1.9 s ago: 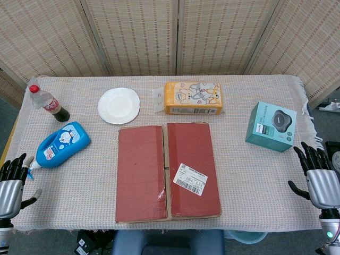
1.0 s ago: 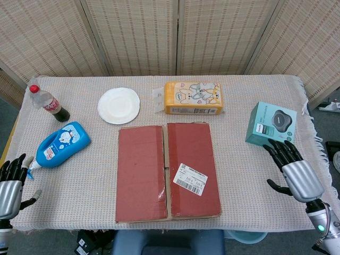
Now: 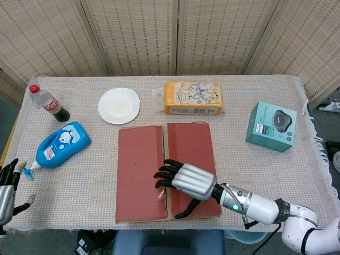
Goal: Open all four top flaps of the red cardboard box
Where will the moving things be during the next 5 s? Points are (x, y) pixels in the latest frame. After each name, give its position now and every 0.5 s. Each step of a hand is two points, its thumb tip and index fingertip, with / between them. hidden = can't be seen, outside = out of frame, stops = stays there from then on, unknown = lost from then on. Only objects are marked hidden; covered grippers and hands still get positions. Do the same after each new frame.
left robot hand: (34, 196)/(25, 163) (33, 196)/(25, 163) (32, 192)/(24, 160) (35, 185)/(28, 154) (65, 177)/(67, 145) (106, 178)/(120, 149) (142, 204)/(158, 174) (158, 211)/(173, 183) (161, 211)/(173, 183) (156, 205)/(162, 177) (142, 195)/(143, 169)
right robot hand: (176, 217)/(156, 186) (173, 217)/(161, 194) (178, 214)/(173, 193) (193, 208)/(193, 186) (225, 214)/(227, 190) (251, 210)/(254, 189) (257, 205)/(261, 184) (260, 202)/(264, 183) (264, 202)/(268, 183) (267, 202)/(271, 183) (268, 201)/(272, 182)

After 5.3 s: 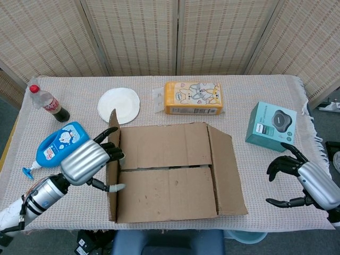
left robot hand: (125, 186)/(123, 162) (100, 173)/(97, 151) (86, 169)/(90, 144) (82, 171)/(92, 142) (81, 172)/(91, 142) (81, 172)/(90, 143) (80, 173)/(89, 144) (82, 176)/(92, 148) (81, 177)/(91, 150) stops
right robot hand: (267, 200)/(270, 180) (260, 200)/(258, 171) (241, 192)/(229, 155) (215, 180)/(197, 143) (196, 172)/(176, 140) (189, 161)/(172, 128) (192, 141)/(183, 101) (209, 111)/(207, 69) (220, 116)/(222, 73) (219, 161)/(211, 121) (201, 188)/(192, 157)

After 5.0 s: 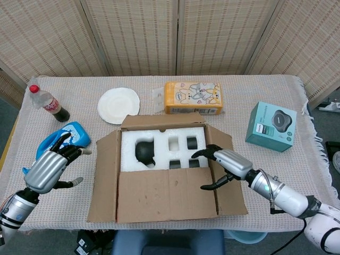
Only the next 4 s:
red cardboard box: (166, 171) (166, 171) (166, 171) (166, 171) (166, 171) (166, 171) (166, 172) (166, 176) (166, 178)
right robot hand: (201, 188)/(192, 157) (193, 193)/(184, 164) (192, 196)/(182, 167) (196, 196)/(182, 169) (219, 191)/(190, 179) (239, 205)/(200, 205) (253, 225)/(202, 221) (264, 241)/(207, 231) (271, 231)/(215, 213)

